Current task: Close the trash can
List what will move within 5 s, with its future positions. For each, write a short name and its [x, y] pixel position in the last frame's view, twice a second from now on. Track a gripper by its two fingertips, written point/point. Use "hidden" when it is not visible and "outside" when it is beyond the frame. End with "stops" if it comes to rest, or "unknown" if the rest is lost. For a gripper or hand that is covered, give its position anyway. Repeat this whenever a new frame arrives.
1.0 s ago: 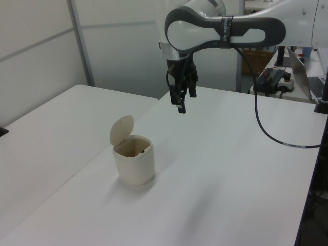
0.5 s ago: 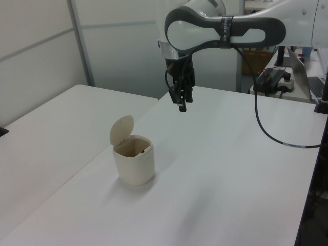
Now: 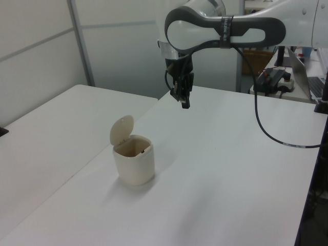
gripper: [187, 107]/[186, 107] [159, 101]/[158, 101] [125, 105]/[125, 105] [124, 112]/[123, 112] [133, 127]/[133, 127] [137, 148]/[137, 148] [140, 147]/[140, 147] [164, 122]/[164, 122] [178, 110]/[176, 112] [183, 103]/[175, 113] [185, 101]/[174, 115]

